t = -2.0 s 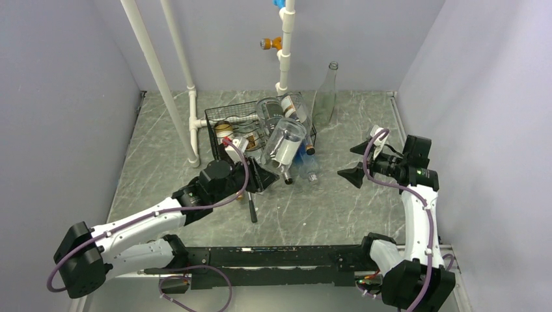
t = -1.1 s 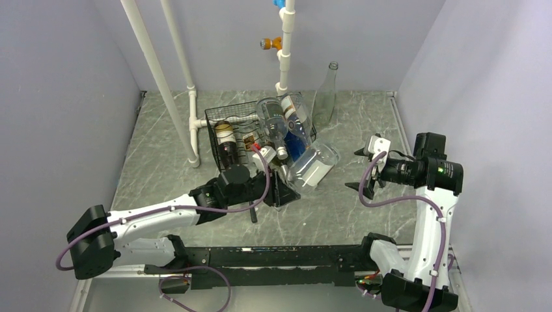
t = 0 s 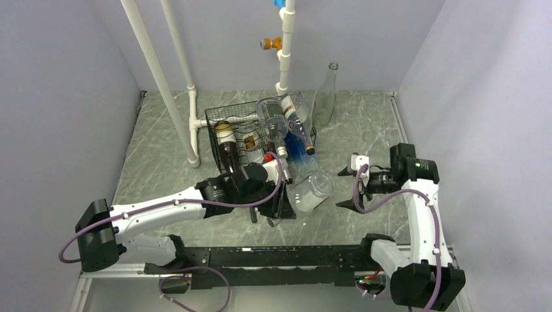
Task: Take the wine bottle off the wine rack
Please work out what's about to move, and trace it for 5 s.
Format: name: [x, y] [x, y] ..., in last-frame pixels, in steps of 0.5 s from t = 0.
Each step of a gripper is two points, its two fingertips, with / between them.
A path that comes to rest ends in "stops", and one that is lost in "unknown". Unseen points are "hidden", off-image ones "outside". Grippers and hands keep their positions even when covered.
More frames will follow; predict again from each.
clear glass bottle with dark and white label: [307, 195] [306, 203] [304, 212] [304, 213] [305, 211] [307, 209] [309, 208] [311, 207] [313, 205] [315, 203] [314, 200]
robot's left gripper: [289, 214]/[295, 216] [285, 222]/[292, 223] [284, 225]/[292, 226] [283, 227]/[292, 228] [287, 223]/[299, 224] [290, 220]/[303, 220] [294, 219]/[307, 221] [297, 219]/[309, 223] [300, 218]/[311, 223] [298, 215]/[307, 222] [287, 200]/[297, 211]
robot's right gripper: [336, 204]/[338, 176] [324, 210]/[320, 182] [317, 218]/[310, 192] [315, 222]/[307, 197] [315, 221]/[307, 196] [316, 220]/[310, 195] [319, 220]/[312, 195] [320, 220]/[313, 195] [322, 221]/[316, 195] [326, 220]/[322, 194] [332, 216]/[331, 191]

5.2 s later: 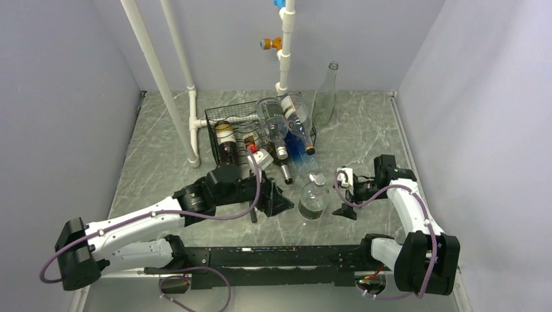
clear glass bottle with dark and white label: [313, 199] [313, 199] [313, 199] [313, 199] [313, 199] [313, 199] [318, 193] [333, 174] [348, 156] [355, 136] [350, 117]
robot's left gripper: [282, 191]/[293, 204] [272, 180]/[286, 195] [268, 182]/[283, 194] [265, 180]/[280, 191] [263, 181]/[279, 192] [261, 181]/[278, 191] [260, 180]/[277, 191] stops
robot's right gripper: [333, 213]/[333, 188] [332, 206]/[334, 181] [332, 200]/[337, 175] [332, 197]/[338, 172] [329, 194]/[333, 168] [316, 204]/[313, 177] [312, 198]/[310, 183] [323, 193]/[322, 183] [348, 163]/[351, 155] [359, 117]/[366, 114] [354, 95]/[362, 94]

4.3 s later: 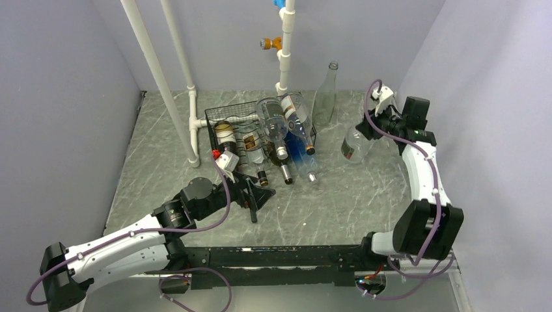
clear glass bottle with dark and white label: [356, 142] [352, 123] [348, 107] stops
robot's left gripper: [257, 179]/[274, 190] [257, 181]/[275, 191] [255, 180]/[274, 190] [255, 179]/[274, 190] [256, 178]/[275, 189] [257, 174]/[276, 183] [260, 163]/[282, 168] [263, 146]/[289, 145] [264, 144]/[285, 142] stops
robot's right gripper: [357, 126]/[364, 121] [357, 102]/[365, 100] [350, 85]/[358, 85] [349, 86]/[358, 85] [350, 72]/[371, 71] [354, 90]/[380, 85] [345, 138]/[367, 128] [346, 145]/[367, 135] stops

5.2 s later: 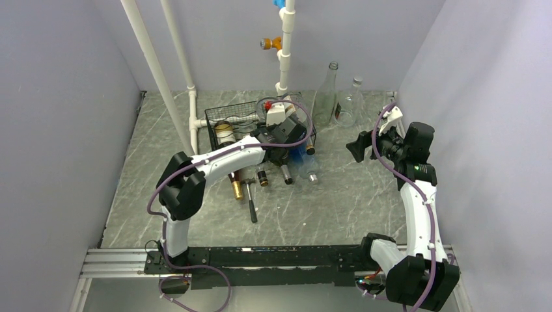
clear glass bottle with red-edged label: [273, 122] [273, 121] [273, 121] [272, 122] [268, 122] [265, 123] [261, 127] [259, 132] [260, 139] [264, 146] [269, 152]
robot's left gripper: [267, 142]/[283, 139] [269, 142]/[282, 140] [271, 141]/[280, 139] [269, 145]/[277, 145] [263, 147]/[272, 146] [260, 148]/[268, 148] [255, 153]/[263, 152] [249, 160]/[258, 160] [250, 167]/[258, 168] [251, 173]/[259, 174] [253, 179]/[261, 181]

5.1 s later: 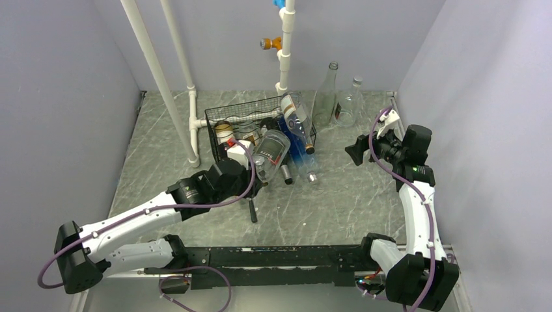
clear glass bottle with red-edged label: [270, 154] [275, 160] [279, 168] [283, 176] [288, 189] [298, 191] [305, 197] stops
robot's left gripper: [254, 180]/[262, 183] [258, 185]/[265, 188] [261, 190]/[268, 194] [262, 198]/[268, 202] [266, 207]/[272, 211] [275, 207]/[282, 210] [282, 209]/[289, 212] [281, 208]/[289, 210] [280, 208]/[288, 209] [279, 208]/[287, 210] [281, 206]/[293, 208]
robot's right gripper: [346, 148]/[367, 137] [346, 148]/[366, 137] [340, 155]/[358, 139] [337, 163]/[351, 144] [334, 176]/[343, 152] [327, 195]/[329, 167] [318, 210]/[315, 181] [314, 214]/[308, 186] [310, 213]/[305, 187] [308, 213]/[301, 188] [307, 214]/[301, 190]

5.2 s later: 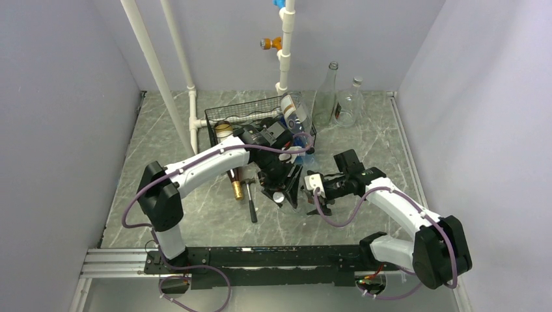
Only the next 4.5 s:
robot's left gripper: [283, 206]/[296, 207] [283, 205]/[297, 207] [285, 204]/[299, 205] [283, 204]/[297, 207] [275, 198]/[287, 205] [258, 184]/[274, 195] [246, 179]/[264, 190] stops
robot's right gripper: [307, 214]/[301, 190] [307, 214]/[300, 190] [308, 214]/[302, 189] [310, 214]/[305, 189] [314, 213]/[310, 188] [320, 203]/[319, 177] [321, 196]/[318, 168] [312, 200]/[304, 173] [304, 203]/[296, 180] [299, 197]/[294, 185]

